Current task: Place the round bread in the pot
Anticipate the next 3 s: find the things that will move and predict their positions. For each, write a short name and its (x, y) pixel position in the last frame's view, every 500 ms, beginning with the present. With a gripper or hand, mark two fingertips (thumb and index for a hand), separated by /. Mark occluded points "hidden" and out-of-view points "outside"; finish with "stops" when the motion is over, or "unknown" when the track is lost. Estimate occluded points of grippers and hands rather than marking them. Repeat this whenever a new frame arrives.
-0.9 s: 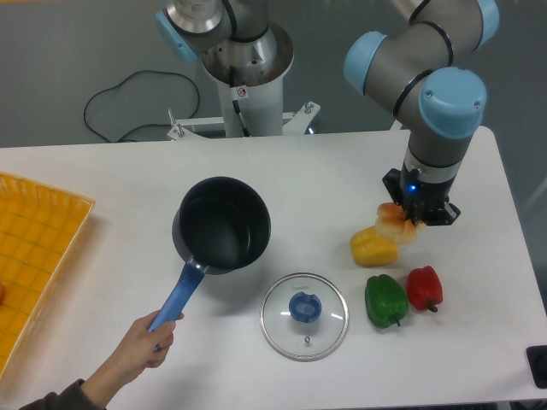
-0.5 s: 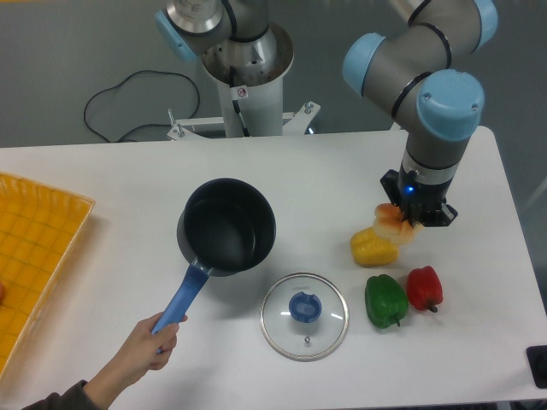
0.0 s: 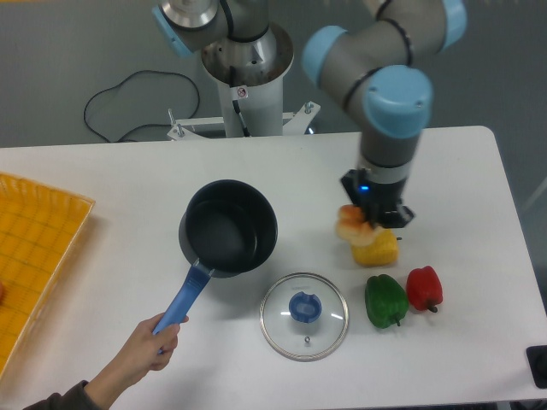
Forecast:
round bread roll: (356, 225) (294, 218) (252, 222) (235, 224) (223, 228) (227, 245) (231, 250)
human hand: (165, 313)/(188, 319) (162, 313)/(185, 318) (160, 311)/(183, 316) (157, 311)/(181, 316) (156, 311)/(179, 315) stops
gripper: (373, 225)/(373, 225) (307, 215)/(307, 215) (263, 221)/(263, 221) (243, 222)/(243, 222) (254, 233)/(225, 206) (256, 235)/(223, 203) (297, 218)/(261, 190)

